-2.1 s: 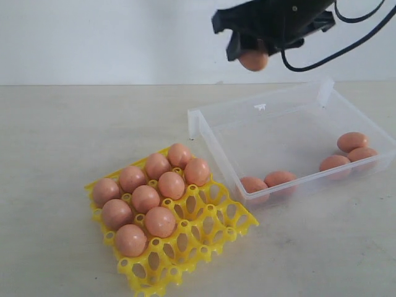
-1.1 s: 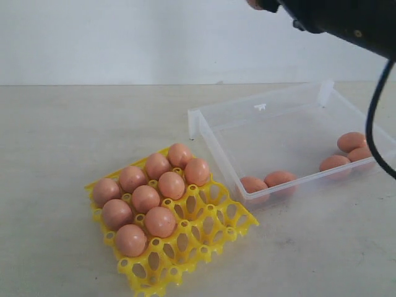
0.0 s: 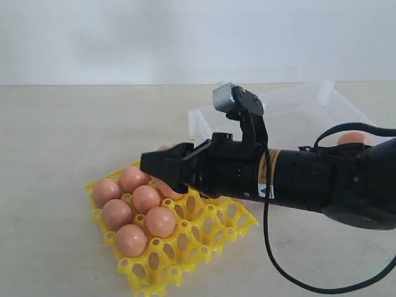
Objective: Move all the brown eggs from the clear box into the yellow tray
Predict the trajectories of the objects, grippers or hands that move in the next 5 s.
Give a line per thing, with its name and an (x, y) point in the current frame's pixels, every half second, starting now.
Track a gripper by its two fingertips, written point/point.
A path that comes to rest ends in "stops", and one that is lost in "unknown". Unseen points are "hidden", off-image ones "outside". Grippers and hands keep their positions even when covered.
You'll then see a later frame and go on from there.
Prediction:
brown egg: (168, 163) (185, 176) hidden (189, 202) stops
robot's right gripper: (145, 163)/(166, 162) (164, 173)/(186, 167) (169, 181)/(190, 176) (166, 188)/(187, 184) (161, 189)/(189, 183) (158, 189)/(189, 182) (148, 137)/(181, 126) (176, 51)/(176, 50) (226, 48)/(227, 48) (300, 146)/(300, 146) (288, 149)/(288, 148)

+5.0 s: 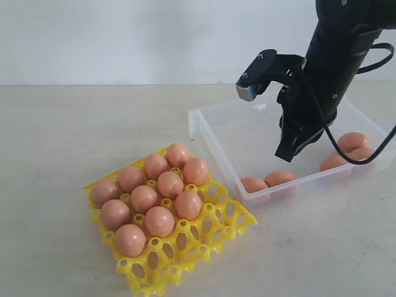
brown egg: (280, 183) (280, 183) (286, 179) (291, 177) (296, 167) (271, 140) (237, 125) (198, 30) (200, 77) (201, 131) (209, 164)
robot's right gripper: (288, 149)/(288, 148) (269, 173)/(278, 153) (272, 182)/(280, 162) (277, 181)/(286, 164) (278, 174)/(293, 159) (258, 122)/(280, 117) (198, 143)/(222, 138) (184, 27)/(214, 32) (150, 9)/(171, 23) (181, 145)/(196, 140) (204, 165)/(222, 153)

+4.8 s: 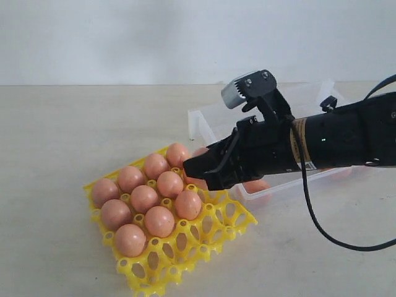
brown egg: (202, 163) (218, 165) (218, 192) (216, 179) (215, 182) (213, 185) stops
robot's right gripper: (187, 166)/(204, 154) (202, 167)/(220, 156) (202, 186)/(220, 176) (202, 179)/(219, 168) (197, 178)/(218, 167) (189, 149)/(211, 145) (194, 89)/(218, 83) (282, 100)/(291, 95) (255, 165)/(272, 138) (243, 183)/(253, 157) (242, 186)/(252, 160)

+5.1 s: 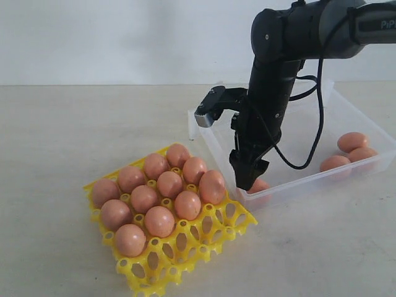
brown egg: (254, 191) (254, 191) (254, 189) (254, 184) (255, 181) (247, 162) (199, 89) (49, 75) hidden (103, 120) (103, 238)
brown egg: (335, 167) (335, 167) (335, 167) (331, 169) (328, 170) (329, 170) (329, 170) hidden hidden (329, 170) hidden
robot's right gripper: (242, 186)/(252, 160) (253, 179)/(263, 153) (244, 175)/(256, 149) (243, 195)/(256, 171) (242, 193)/(252, 179) (242, 174)/(256, 161) (182, 87)/(208, 84) (13, 88)/(58, 83) outside (71, 112)/(88, 113) (81, 266)/(100, 234)

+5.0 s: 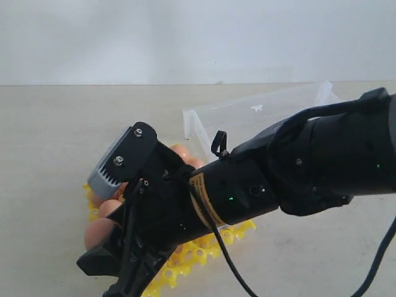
brown egg: (103, 238) (118, 267) (128, 260) (133, 256) hidden hidden (136, 266) (133, 265) (134, 267) stops
robot's right gripper: (81, 266)/(100, 234) (102, 293)/(119, 263) (113, 284)/(130, 256) (116, 277)/(135, 250) (107, 286)/(136, 245) (105, 237)/(137, 199) (116, 212)/(117, 211) (153, 236)/(153, 236) (154, 259)/(154, 259) (163, 231)/(163, 231) (302, 79)/(302, 79)

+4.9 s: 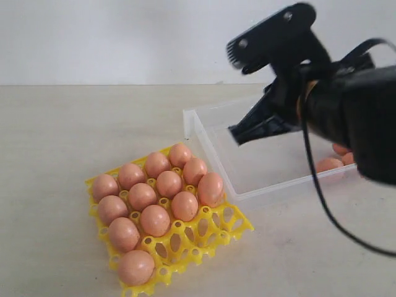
brown egg: (348, 145) (348, 145) (349, 147) (350, 148) (351, 149) (349, 137) (315, 120) (270, 90) (197, 83) hidden (139, 1)
brown egg: (329, 170) (329, 170) (327, 170) (326, 171) (324, 171) (317, 171) (312, 174) stops
robot's right gripper: (272, 94)/(272, 94) (347, 122)/(347, 122) (340, 156)/(352, 136) (330, 154)/(339, 133) (334, 156)/(344, 141) (332, 146)/(346, 133) (305, 129)/(323, 121) (274, 60)/(295, 64) (173, 43)/(202, 45) (135, 198)/(158, 171) outside

